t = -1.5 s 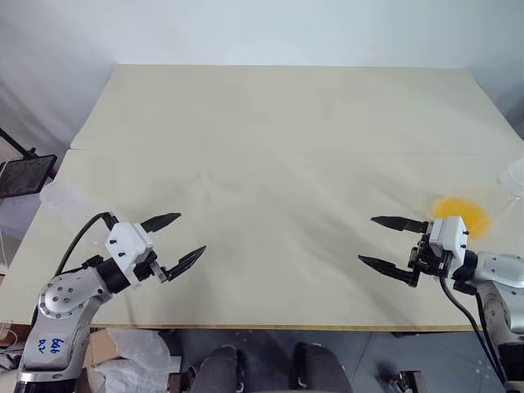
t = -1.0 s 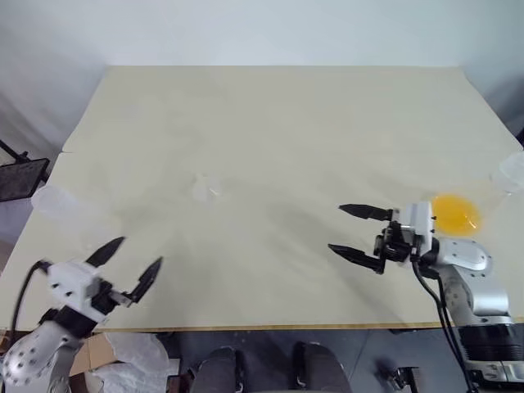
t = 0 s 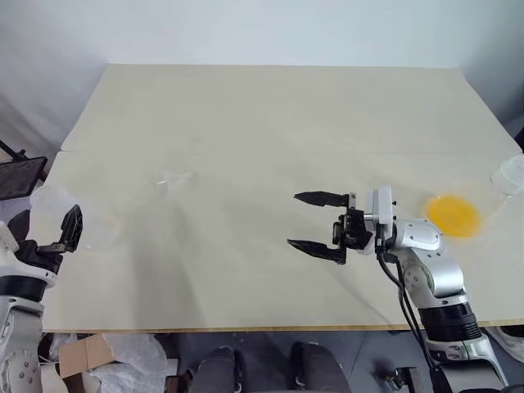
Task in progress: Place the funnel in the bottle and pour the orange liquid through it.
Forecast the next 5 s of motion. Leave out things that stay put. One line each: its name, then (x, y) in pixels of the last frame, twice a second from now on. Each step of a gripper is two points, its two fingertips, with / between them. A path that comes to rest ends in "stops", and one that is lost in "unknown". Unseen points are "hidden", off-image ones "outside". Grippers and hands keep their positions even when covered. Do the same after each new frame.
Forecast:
translucent plastic bottle: (78, 218) (122, 199) (165, 180) (292, 188) (321, 193) stops
clear conical flask: (472, 201) (480, 205) (487, 210) (480, 203) (480, 203) (480, 203) (480, 203) (484, 206) stops
left gripper: (29, 210)/(78, 205) (89, 186)/(126, 190) (150, 162)/(175, 174) (294, 168)/(306, 189) (313, 168)/(323, 196) (244, 177)/(262, 207) (115, 210)/(155, 224) (124, 200)/(162, 212) (167, 171)/(197, 184) (176, 174)/(207, 185) (181, 175)/(213, 185)
right gripper: (294, 196)/(287, 241) (321, 199)/(306, 239) (348, 202)/(326, 237) (428, 228)/(391, 252) (428, 235)/(388, 258) (392, 218)/(360, 246) (336, 191)/(318, 229) (340, 196)/(323, 233) (342, 198)/(323, 235) (344, 201)/(323, 237) (345, 204)/(323, 239)

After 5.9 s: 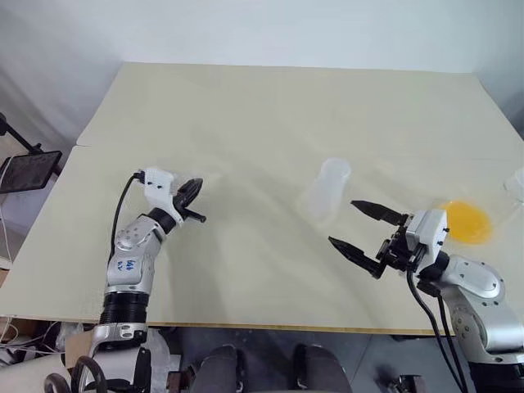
clear plastic funnel: (199, 179) (246, 152) (303, 129) (322, 141) (336, 158) stops
left gripper: (197, 179)/(202, 179) (242, 152)/(246, 155) (300, 129)/(303, 137) (318, 141)/(320, 150) (340, 146)/(334, 160) (304, 120)/(305, 165) (235, 174)/(247, 209) (238, 182)/(252, 217) (241, 179)/(257, 215) (244, 178)/(260, 214) (246, 178)/(262, 214)
right gripper: (350, 201)/(328, 237) (390, 204)/(358, 231) (431, 208)/(389, 226) (424, 211)/(383, 228) (420, 213)/(379, 229) (444, 209)/(399, 222) (522, 237)/(502, 244) (522, 182)/(479, 183) (522, 178)/(481, 177) (522, 177)/(485, 176) (522, 176)/(489, 175)

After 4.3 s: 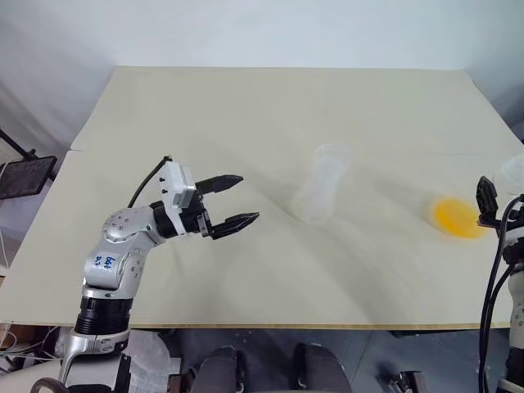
clear conical flask: (478, 203) (479, 202) (480, 202) (482, 201) (484, 200) (488, 198) (443, 172) (386, 134) (407, 122) (415, 110) (411, 110)
left gripper: (243, 179)/(260, 214) (245, 178)/(261, 214) (247, 178)/(263, 214) (247, 177)/(263, 213) (247, 176)/(263, 212) (247, 176)/(264, 212) (248, 169)/(266, 204) (250, 161)/(271, 194) (256, 161)/(278, 193) (261, 160)/(282, 193) (261, 160)/(283, 194)
right gripper: (522, 177)/(483, 176) (522, 176)/(488, 176) (522, 175)/(492, 175) (522, 169)/(490, 168) (522, 161)/(497, 158) (522, 159)/(503, 154) (463, 127)/(437, 137) (379, 88)/(349, 116) (368, 97)/(347, 128) (370, 89)/(352, 122) (363, 94)/(350, 131)

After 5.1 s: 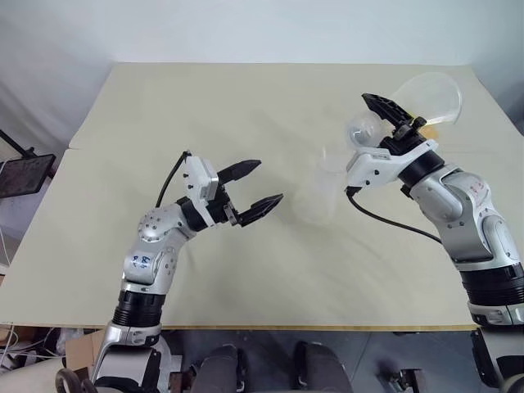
clear conical flask: (410, 110) (408, 109) (406, 109) (409, 106) (413, 102) (415, 98) (417, 95) (420, 92) (421, 89) (422, 87) (425, 85)
right gripper: (362, 94)/(350, 131) (357, 98)/(348, 134) (352, 102)/(347, 136) (353, 102)/(348, 136) (356, 100)/(352, 134) (357, 97)/(353, 130) (357, 94)/(353, 127) (357, 92)/(353, 124) (357, 91)/(353, 121) (358, 91)/(353, 119) (359, 91)/(354, 117)

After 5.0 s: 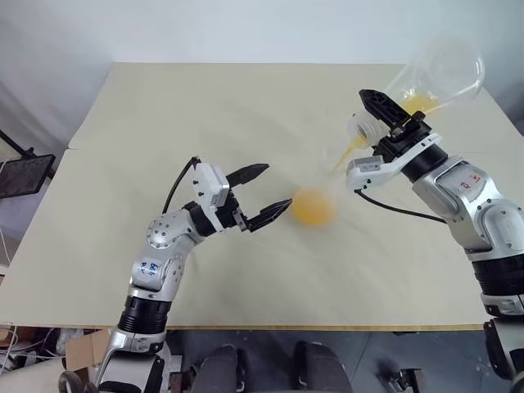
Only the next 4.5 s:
clear conical flask: (425, 85) (425, 84) (426, 83) (426, 84) (426, 103) (444, 157) (429, 188) (430, 190) (432, 191) (434, 193)
left gripper: (269, 165)/(292, 200) (271, 166)/(294, 200) (272, 166)/(295, 200) (273, 166)/(296, 200) (273, 166)/(296, 200) (273, 165)/(296, 199) (271, 165)/(294, 200) (261, 174)/(282, 209) (251, 182)/(270, 218) (234, 196)/(251, 233)
right gripper: (359, 91)/(354, 117) (358, 92)/(352, 116) (358, 91)/(352, 116) (358, 90)/(351, 115) (393, 81)/(373, 106) (478, 105)/(441, 112) (464, 138)/(426, 145) (459, 140)/(423, 155) (454, 142)/(421, 164) (440, 170)/(415, 200)

